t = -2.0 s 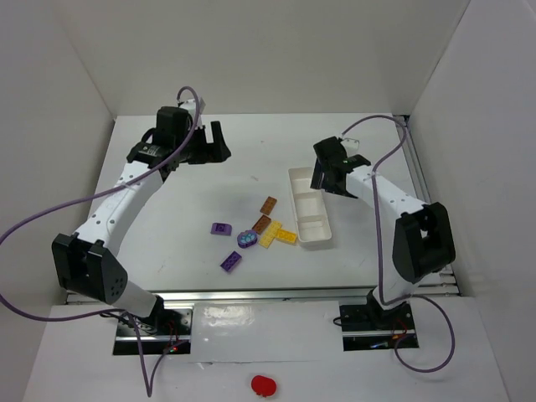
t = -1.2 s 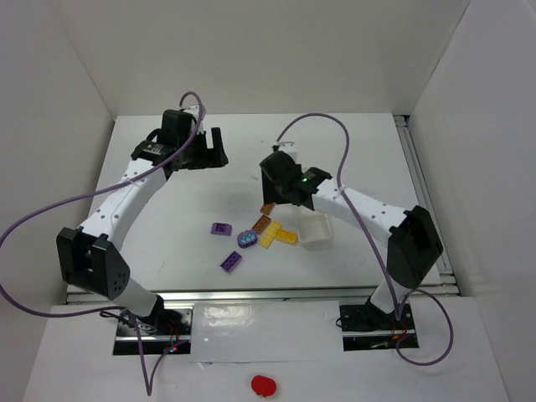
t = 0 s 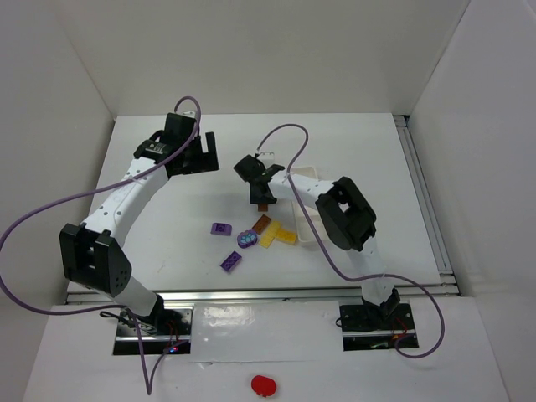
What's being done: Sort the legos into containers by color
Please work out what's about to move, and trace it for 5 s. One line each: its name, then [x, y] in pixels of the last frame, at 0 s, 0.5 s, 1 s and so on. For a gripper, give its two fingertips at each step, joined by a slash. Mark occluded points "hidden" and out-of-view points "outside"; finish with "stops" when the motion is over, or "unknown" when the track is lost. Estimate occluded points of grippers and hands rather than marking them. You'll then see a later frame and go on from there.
brown lego plate: [263, 203] [285, 174] [298, 180] hidden hidden hidden hidden [299, 184] stops
robot's right gripper: [260, 200]/[268, 200] [284, 168]/[293, 170] [299, 165]/[314, 172] [282, 173]/[300, 178] [257, 215]/[274, 213] [258, 226]/[271, 224] [256, 221]/[269, 219] [253, 220]/[265, 218] [250, 221]/[262, 218] [245, 214]/[258, 211] [248, 219]/[257, 216]

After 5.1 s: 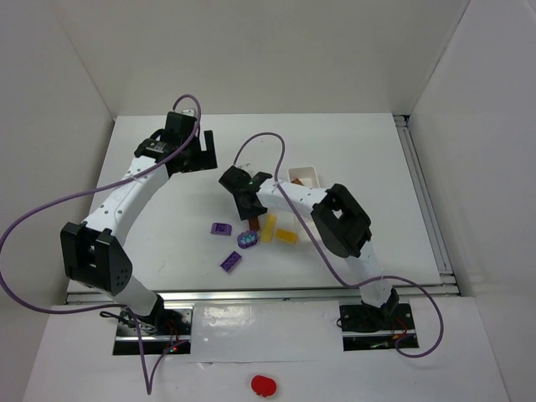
brown lego plate: [299, 184] [300, 186] [313, 182] [314, 182] [314, 182] [315, 182] [315, 182] hidden hidden [314, 182] [315, 183]
brown lego plate: [254, 222] [286, 182] [306, 176] [310, 181] [310, 182] [310, 182] [310, 182] hidden hidden [308, 182] [308, 182]
long yellow lego plate: [268, 229] [268, 229] [268, 229] [268, 229] [268, 229] [268, 228] [265, 221] [285, 204] [312, 212] [314, 221] [312, 225]
robot's right gripper: [248, 216]/[257, 213] [279, 175]/[288, 174] [305, 167]/[314, 168] [307, 163]/[328, 166] [280, 188]/[301, 187] [261, 223]/[281, 220] [260, 217]/[268, 216] [286, 181]/[296, 183] [327, 206]/[334, 212] [324, 206]/[336, 220] [303, 206]/[319, 213]

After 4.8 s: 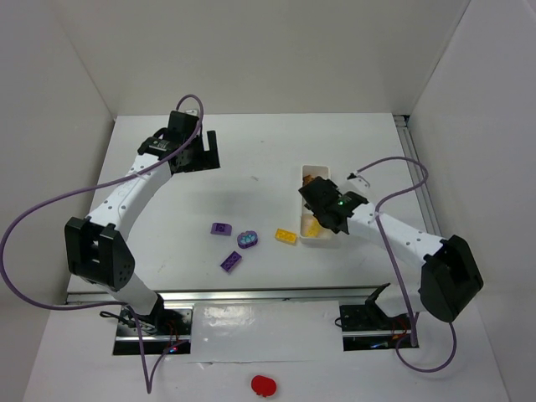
yellow lego brick: [286, 236] [282, 236] [277, 235] [276, 235] [276, 235] [277, 233] [271, 220] [291, 224] [297, 229] stops
robot's right gripper: [316, 205]/[333, 219] [277, 225]/[299, 221] [272, 236]/[289, 224] [264, 232]/[280, 218] [263, 241]/[276, 224] [267, 234]/[275, 224] [259, 216]/[267, 209] [279, 204]/[290, 199] [292, 214]/[302, 210] [286, 210]/[299, 205] [251, 234]/[273, 219]

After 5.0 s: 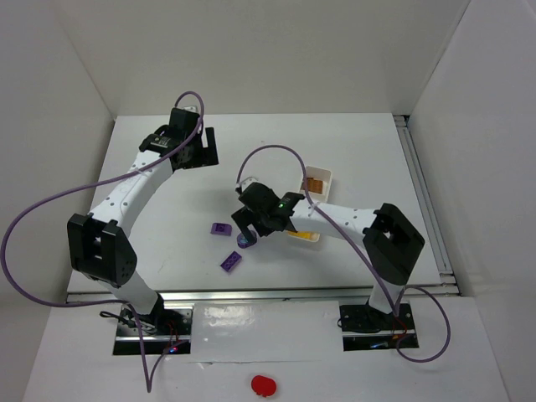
rounded purple lego with blue print: [247, 239] [246, 239] hidden hidden [307, 204] hidden [307, 202] [307, 202] hidden [307, 203] [307, 203]
curved purple lego brick: [221, 229] [221, 229] [221, 229] [221, 229] [221, 229] [221, 229] [221, 229] [220, 227] hidden [307, 201] [311, 202]
robot's left gripper: [186, 164]/[214, 160] [185, 164]/[213, 160] [185, 164]/[213, 160] [187, 166]/[215, 162] [188, 168]/[215, 164] [183, 168]/[210, 163] [159, 170]/[185, 157] [160, 173]/[186, 160] [161, 173]/[187, 160] stops
robot's right gripper: [250, 236]/[272, 220] [240, 245]/[260, 228] [243, 238]/[258, 227] [271, 188]/[291, 185] [297, 190]/[323, 193] [254, 210]/[279, 201] [227, 236]/[245, 219] [223, 232]/[231, 222] [250, 201]/[259, 195] [314, 190]/[325, 191] [321, 200]/[331, 203]

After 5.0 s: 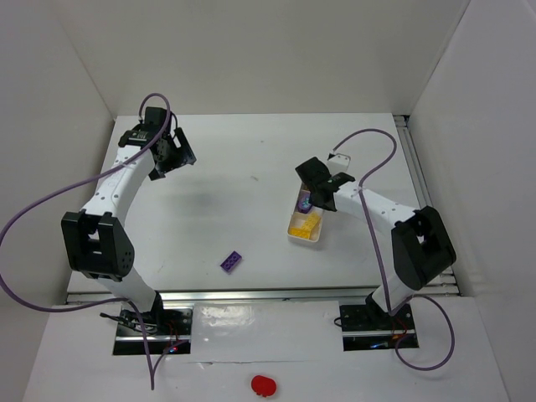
flat purple lego plate: [231, 261] [231, 261] [231, 261] [231, 261] [231, 261] [231, 261] [231, 261] hidden hidden hidden [312, 199]
robot's left gripper: [164, 175]/[190, 163] [165, 176]/[191, 164] [166, 176]/[191, 164] [163, 171]/[189, 160] [157, 168]/[183, 156] [157, 169]/[183, 157] [158, 181]/[184, 169] [160, 180]/[185, 168] [170, 173]/[196, 163] [174, 175]/[200, 166] [175, 173]/[201, 164]
robot's right gripper: [321, 200]/[331, 203] [313, 202]/[324, 205] [309, 202]/[328, 207] [260, 213]/[285, 206] [224, 266]/[240, 243] [219, 266]/[235, 243] [224, 272]/[239, 252] [228, 262]/[241, 248] [290, 179]/[310, 180] [306, 194]/[325, 196] [301, 200]/[326, 202]

